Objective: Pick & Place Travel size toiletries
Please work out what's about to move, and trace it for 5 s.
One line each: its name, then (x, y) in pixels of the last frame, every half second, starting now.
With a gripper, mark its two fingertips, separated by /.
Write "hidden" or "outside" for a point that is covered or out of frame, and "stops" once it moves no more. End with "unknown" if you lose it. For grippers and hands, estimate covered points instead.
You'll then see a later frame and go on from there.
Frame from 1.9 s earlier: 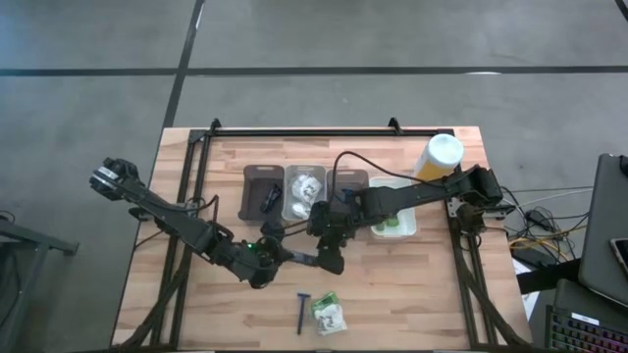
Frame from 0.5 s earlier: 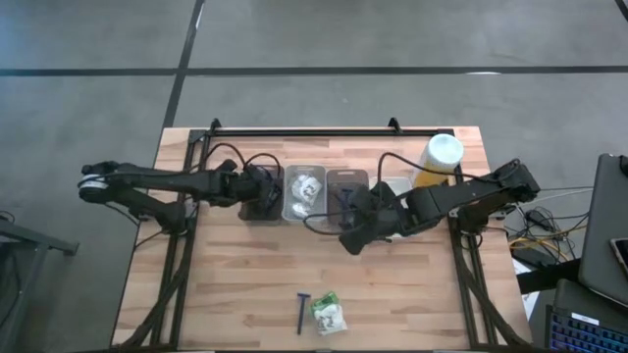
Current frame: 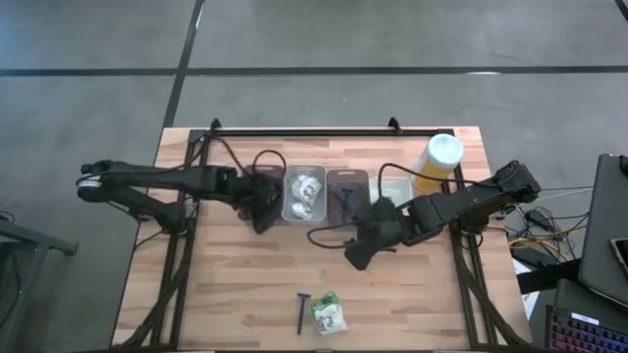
robot's left gripper: (268, 203)/(273, 213) (279, 247)/(273, 259) (259, 242)/(254, 255) (248, 239)/(243, 251) (249, 238)/(243, 250) (253, 238)/(247, 250) stops
robot's right gripper: (344, 243)/(357, 224) (341, 263)/(355, 247) (336, 300)/(350, 286) (336, 317)/(346, 296) (336, 317)/(345, 295) (334, 317)/(339, 295) (335, 318)/(339, 294) (335, 327)/(339, 304) (332, 328)/(335, 305) (333, 327)/(336, 311) (338, 324)/(338, 320)

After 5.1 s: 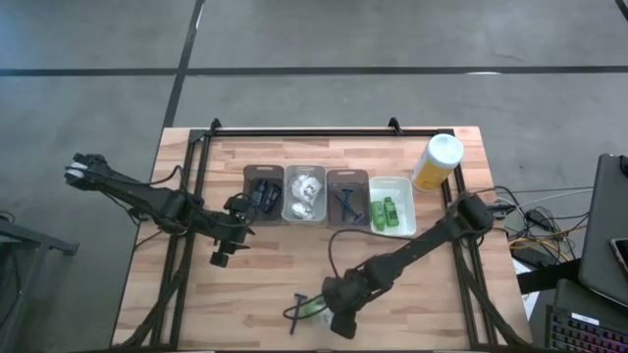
white plastic-wrapped packet: (329, 317) (321, 275) (314, 233) (308, 199) stops
robot's left gripper: (254, 234)/(250, 247) (255, 232)/(251, 245) (252, 226)/(250, 238) (243, 222)/(241, 234) (242, 223)/(240, 236) (246, 225)/(245, 238) (256, 227)/(255, 240) (252, 247)/(253, 257) (263, 265)/(268, 273) (276, 286)/(284, 294) (291, 299)/(299, 307)
robot's right gripper: (338, 316)/(339, 315) (337, 254)/(338, 254) (313, 199)/(314, 198) (310, 194)/(311, 194) (308, 203)/(313, 201) (311, 197)/(324, 190) (326, 259)/(331, 243) (338, 269)/(341, 255) (367, 276)/(378, 264) (382, 276)/(395, 262) (390, 277)/(404, 262)

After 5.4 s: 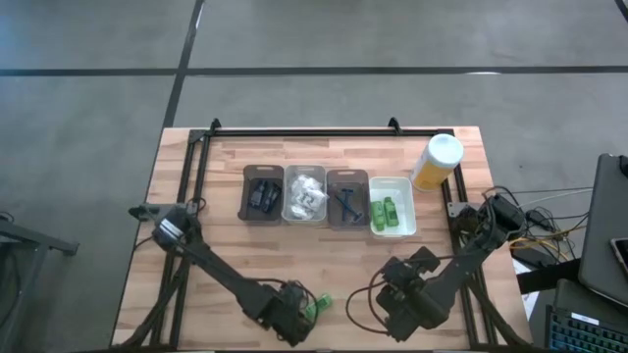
blue razor: hidden hidden (296, 312) (302, 285) (312, 255) (335, 216) (340, 200) (341, 197) (341, 198) stops
robot's left gripper: (289, 314)/(298, 321) (284, 314)/(293, 321) (280, 314)/(282, 317) (283, 304)/(284, 306) (310, 257)/(311, 258) (331, 222)/(332, 224) (334, 202)/(333, 204) (333, 198)/(333, 200) (334, 199)/(333, 201) (335, 193)/(334, 198) (315, 182)/(317, 201)
robot's right gripper: (389, 278)/(405, 261) (387, 278)/(404, 260) (388, 276)/(403, 262) (384, 273)/(395, 258) (372, 261)/(381, 245) (353, 239)/(363, 219) (338, 211)/(349, 190) (330, 201)/(338, 186) (331, 198)/(335, 191) (334, 191)/(334, 189) (348, 175)/(350, 174)

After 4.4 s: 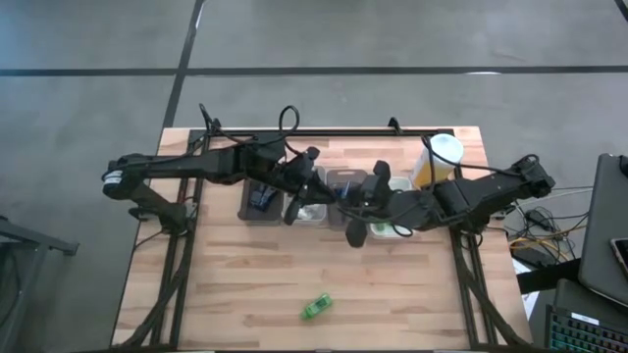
blue razor: (341, 198) (340, 201) (338, 205) (336, 208) stops
robot's left gripper: (335, 196)/(333, 200) (323, 181)/(324, 198) (299, 189)/(302, 207) (287, 182)/(289, 198) (287, 180)/(288, 195) (289, 214)/(292, 229) (294, 267)/(299, 283) (305, 286)/(310, 305) (312, 295)/(318, 317) (306, 293)/(310, 313) (314, 295)/(313, 311)
robot's right gripper: (333, 192)/(334, 191) (343, 176)/(344, 175) (347, 190)/(348, 189) (345, 204)/(350, 202) (342, 203)/(353, 197) (364, 230)/(374, 216) (377, 259)/(387, 242) (389, 275)/(401, 255) (394, 279)/(407, 259) (392, 277)/(406, 256) (397, 283)/(411, 262)

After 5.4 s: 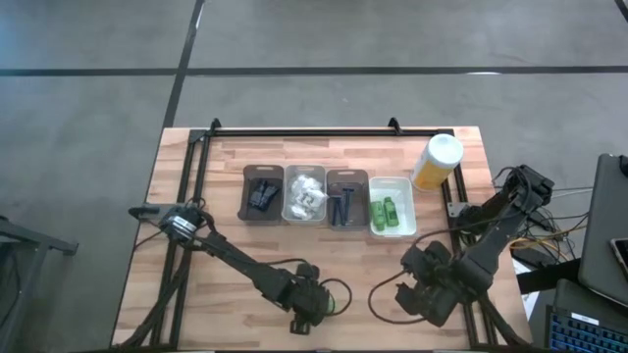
small green bottle: (320, 305) (325, 292) (342, 255) (357, 219) (360, 213) (362, 211) (363, 210) (365, 208) (369, 201) (377, 202) (385, 204)
robot's left gripper: (318, 295)/(316, 311) (321, 286)/(319, 297) (337, 245)/(336, 257) (349, 208)/(348, 219) (352, 202)/(350, 213) (357, 202)/(355, 214) (357, 202)/(356, 214) (356, 199)/(355, 212) (338, 192)/(337, 209) (308, 199)/(308, 215) (279, 197)/(283, 213)
robot's right gripper: (397, 285)/(411, 265) (400, 295)/(414, 275) (382, 252)/(400, 242) (366, 219)/(384, 213) (358, 215)/(375, 207) (355, 216)/(370, 208) (356, 216)/(367, 211) (360, 215)/(364, 213) (371, 209)/(376, 208) (396, 214)/(402, 213) (385, 208)/(392, 208)

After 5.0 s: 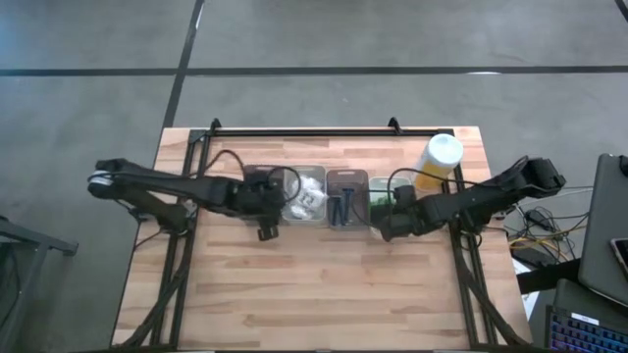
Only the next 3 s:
robot's left gripper: (279, 197)/(283, 213) (263, 198)/(269, 212) (259, 198)/(267, 208) (269, 202)/(272, 215) (254, 193)/(253, 208) (241, 194)/(240, 209) (245, 188)/(249, 202)
robot's right gripper: (385, 208)/(392, 208) (372, 220)/(387, 214) (378, 263)/(386, 239) (394, 262)/(391, 241) (394, 226)/(387, 207) (402, 224)/(397, 203) (402, 226)/(398, 207)

